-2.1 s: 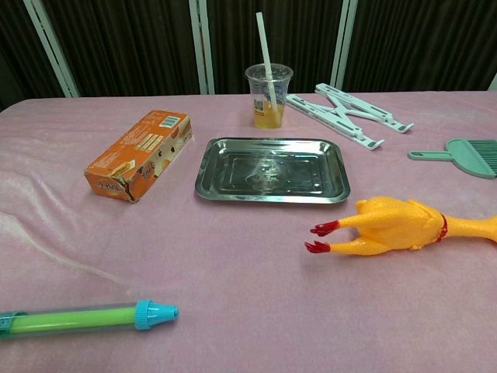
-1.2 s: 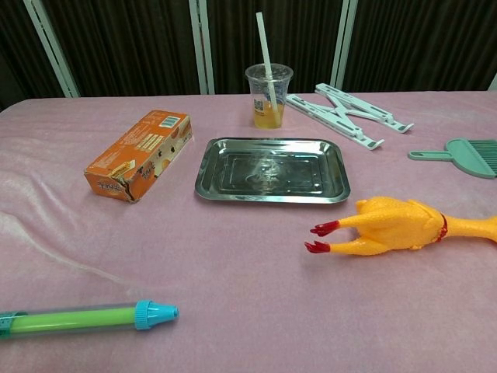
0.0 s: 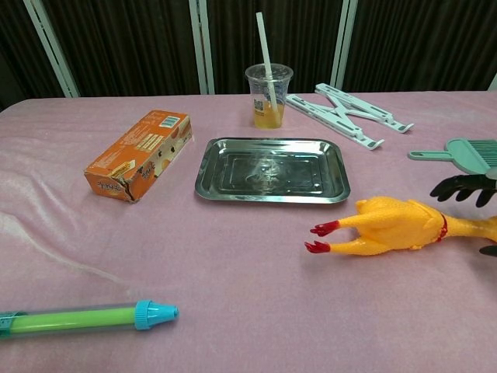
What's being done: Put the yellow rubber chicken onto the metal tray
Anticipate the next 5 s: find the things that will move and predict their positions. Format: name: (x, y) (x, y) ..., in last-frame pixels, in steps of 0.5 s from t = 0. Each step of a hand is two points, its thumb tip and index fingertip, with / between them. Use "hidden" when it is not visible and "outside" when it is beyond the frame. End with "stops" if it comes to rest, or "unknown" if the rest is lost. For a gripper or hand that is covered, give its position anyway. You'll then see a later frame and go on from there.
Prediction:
yellow rubber chicken: (410, 226) (410, 227) (408, 225) (394, 209) (371, 182) (357, 168) (348, 171) (339, 170) (334, 166) stops
left robot hand: outside outside outside outside (32, 164)/(69, 72) (152, 169)/(188, 99) (223, 172)/(253, 104) (263, 180)/(288, 113) (281, 181)/(299, 123) (290, 173)/(298, 129) (292, 174)/(297, 131)
right robot hand: (480, 250)/(431, 194) (459, 244)/(433, 213) (444, 239)/(429, 212) (436, 226)/(423, 200) (415, 198)/(401, 171) (397, 179)/(385, 153) (383, 177)/(371, 151) (366, 170)/(354, 145) (358, 165)/(345, 140) stops

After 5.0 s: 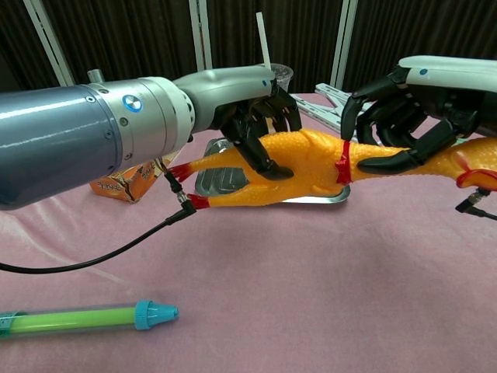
yellow rubber chicken: (332, 166) (335, 165) (335, 166) (336, 165) (337, 166) (337, 165) (339, 164) (342, 164) (353, 157) (342, 142) (316, 138)
left robot hand: (292, 174)/(297, 131) (293, 186)/(301, 125) (297, 171)/(296, 134) (300, 170)/(298, 125) (305, 179)/(303, 109) (308, 172)/(299, 127) (309, 173)/(299, 121) (308, 180)/(303, 104) (265, 144)/(265, 57) (146, 136)/(157, 30) (67, 155)/(80, 48)
right robot hand: (358, 165)/(346, 140) (363, 163)/(350, 140) (363, 165)/(351, 141) (364, 165)/(352, 140) (365, 164)/(353, 141) (366, 163)/(353, 139) (369, 162)/(356, 138) (373, 162)/(361, 138) (388, 154)/(377, 133) (361, 139)/(355, 122) (328, 135)/(326, 122)

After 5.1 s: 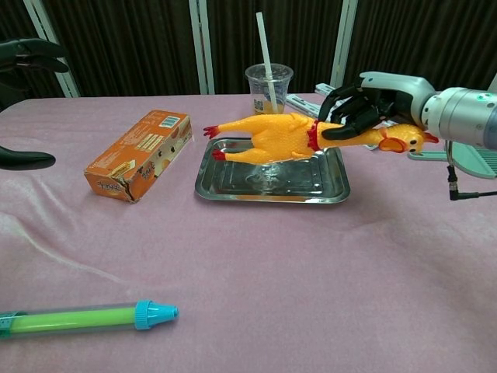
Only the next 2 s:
yellow rubber chicken: (310, 138) (302, 148) (303, 169) (308, 176) (308, 176)
left robot hand: (54, 160)/(67, 54) (47, 165)/(60, 62) (33, 158)/(40, 58) outside outside
right robot hand: (322, 134)/(321, 122) (315, 145)/(315, 132) (321, 152)/(313, 93) (355, 131)/(346, 69) (438, 113)/(423, 52)

